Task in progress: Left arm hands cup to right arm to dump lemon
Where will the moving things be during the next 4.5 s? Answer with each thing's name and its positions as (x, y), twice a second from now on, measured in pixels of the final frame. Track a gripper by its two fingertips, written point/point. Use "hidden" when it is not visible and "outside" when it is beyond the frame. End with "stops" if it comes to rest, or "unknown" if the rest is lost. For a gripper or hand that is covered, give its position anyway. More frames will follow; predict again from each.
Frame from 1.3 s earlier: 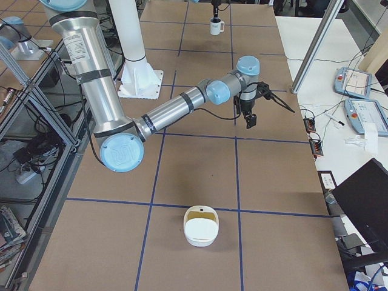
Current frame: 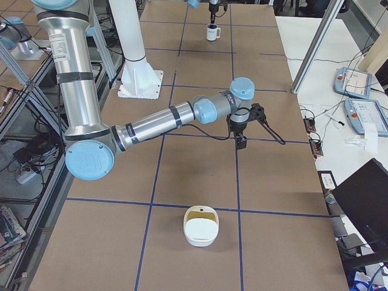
robot's left gripper: (211, 29)/(211, 29) (211, 29)/(211, 30) (212, 22)/(211, 28) (215, 2)/(213, 7) outside outside outside stops
robot's right gripper: (231, 132)/(238, 148) (230, 135)/(237, 150) (225, 146)/(233, 163) (211, 169)/(218, 188) (197, 182)/(200, 203) (190, 189)/(191, 210) (193, 185)/(194, 207) (198, 179)/(198, 200) stops

